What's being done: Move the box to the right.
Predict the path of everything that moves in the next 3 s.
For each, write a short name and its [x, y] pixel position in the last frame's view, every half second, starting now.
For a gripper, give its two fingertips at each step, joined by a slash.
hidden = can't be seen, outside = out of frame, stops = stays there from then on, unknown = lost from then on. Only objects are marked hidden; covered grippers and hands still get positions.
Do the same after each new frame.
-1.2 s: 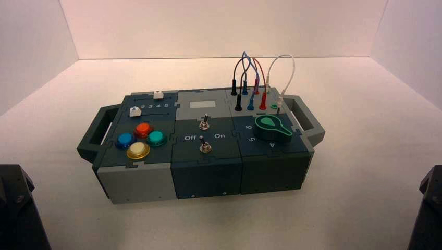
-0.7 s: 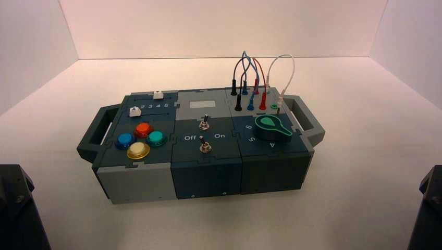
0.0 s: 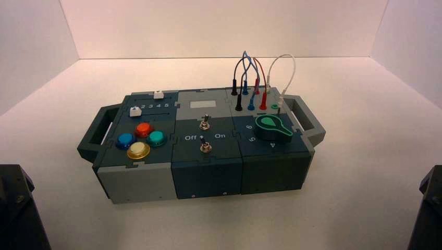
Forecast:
control box with buttons and wires: [202, 140] [202, 140] [202, 140] [202, 140] [223, 139] [270, 139] [315, 142]
robot's left gripper: outside [41, 43]/[42, 43] [63, 106]/[63, 106] [76, 128]/[76, 128] [94, 132]/[94, 132] [158, 126]/[158, 126] [193, 121]/[194, 121]
robot's right gripper: outside [371, 5]/[372, 5] [360, 19]/[360, 19] [365, 5]/[365, 5] outside outside outside

